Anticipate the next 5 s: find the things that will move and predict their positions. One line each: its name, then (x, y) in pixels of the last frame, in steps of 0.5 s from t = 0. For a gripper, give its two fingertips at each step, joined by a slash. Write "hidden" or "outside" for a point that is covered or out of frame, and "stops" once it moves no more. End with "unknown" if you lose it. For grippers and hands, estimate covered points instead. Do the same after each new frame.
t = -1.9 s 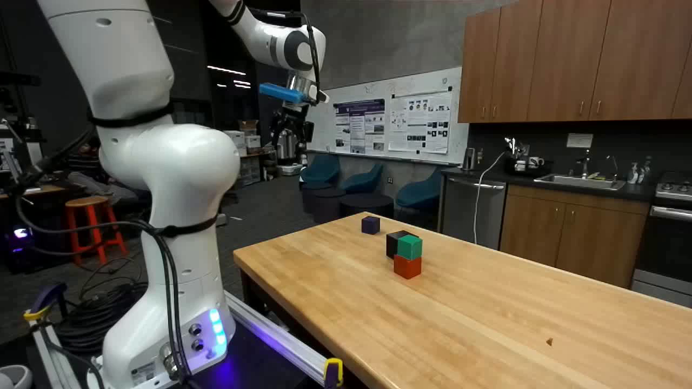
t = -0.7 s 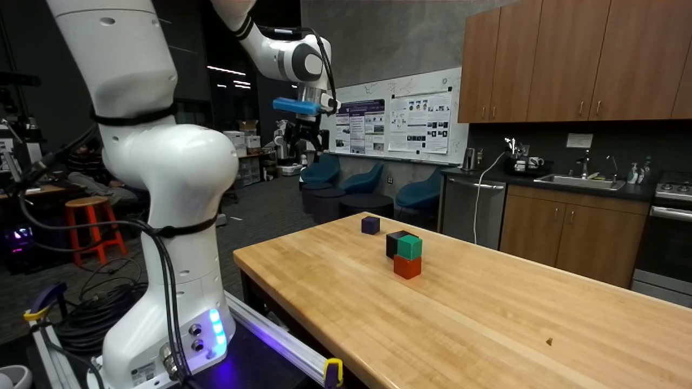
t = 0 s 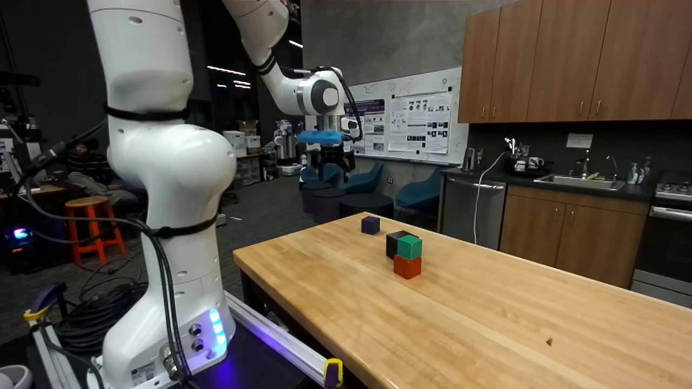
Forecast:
dark purple cube: (370, 225) (370, 225) (370, 225) (370, 225) (370, 225) (370, 225) (370, 223) (371, 206) (377, 199) (383, 199) (387, 209)
gripper: (345, 183)/(322, 180) (355, 201)/(333, 200) (358, 213)/(338, 211) (369, 216)/(349, 213) (377, 219)/(357, 216) (378, 224)/(361, 222) (374, 223)/(363, 221) (374, 206)/(363, 203) (383, 196)/(371, 193) (389, 200)/(376, 197) (392, 210)/(379, 207)

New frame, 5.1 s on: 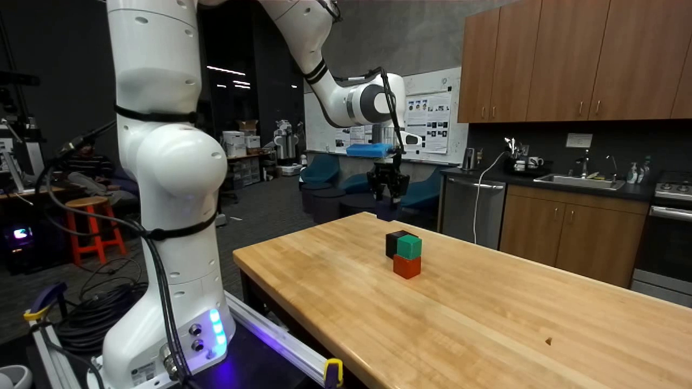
dark purple cube: (387, 211) (391, 215) (391, 218) (391, 220) (392, 220) (396, 220) (398, 221) (399, 224) stops
gripper: (393, 211)/(380, 208) (397, 216)/(384, 213) (396, 219)/(384, 215) (393, 222)/(382, 219) (395, 222)/(384, 218) (400, 220)/(389, 217) (402, 221)/(390, 218) (402, 224)/(391, 221) (403, 225)/(392, 222) (407, 223)/(388, 218) (405, 217)/(386, 212)

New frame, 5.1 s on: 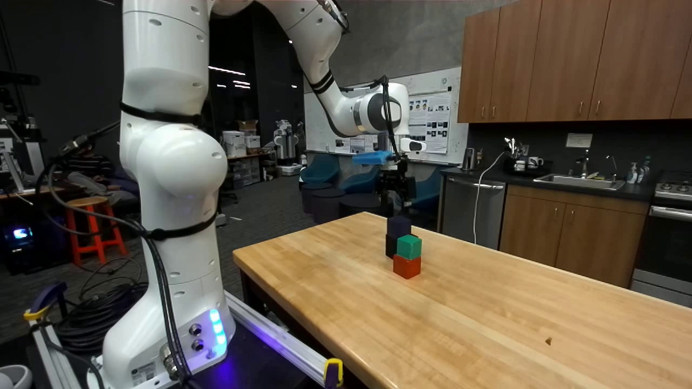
gripper: (405, 215)/(385, 211) (389, 208)/(370, 203) (368, 210)/(349, 203) (361, 223)/(341, 214) (371, 229)/(349, 220) (376, 248)/(353, 238) (384, 262)/(361, 252) (391, 275)/(368, 263) stops

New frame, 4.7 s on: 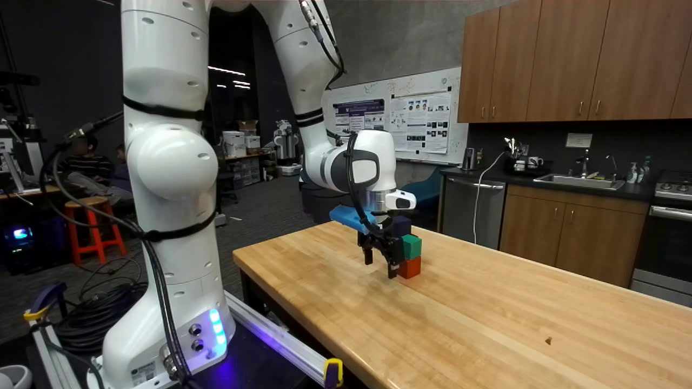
gripper: (392, 278)/(370, 265) (393, 277)/(372, 264) (398, 278)/(376, 266) (402, 282)/(380, 268) (406, 279)/(384, 266) (410, 280)/(387, 266) (414, 280)/(391, 267) (409, 278)/(395, 270) (409, 277)/(395, 270) (409, 277)/(395, 269) (404, 273)/(391, 265)

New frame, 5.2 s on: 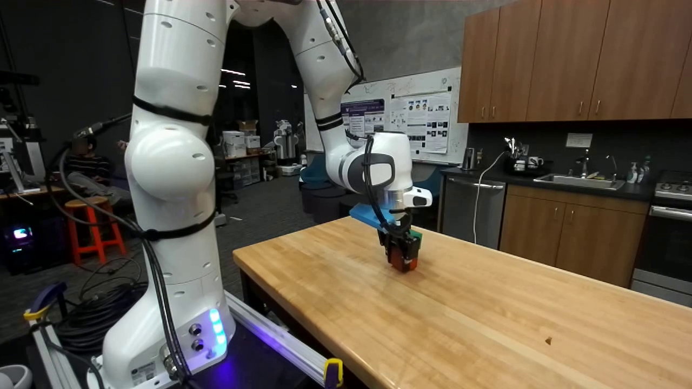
red cube: (404, 260) (412, 262) (418, 259) (425, 251) (433, 241) (439, 230) (438, 216) (424, 205) (405, 203) (398, 204) (391, 204)
green cube: (409, 242) (416, 243) (422, 240) (430, 232) (438, 222) (444, 211) (440, 195) (426, 186) (406, 184) (400, 185) (394, 186)
gripper: (405, 271)/(392, 263) (412, 274)/(400, 266) (417, 271)/(405, 263) (430, 265)/(417, 257) (439, 256)/(425, 249) (444, 243)/(430, 237) (443, 225)/(430, 221) (429, 216)/(416, 211) (406, 212)/(393, 208) (400, 213)/(386, 209) (395, 215)/(381, 211)

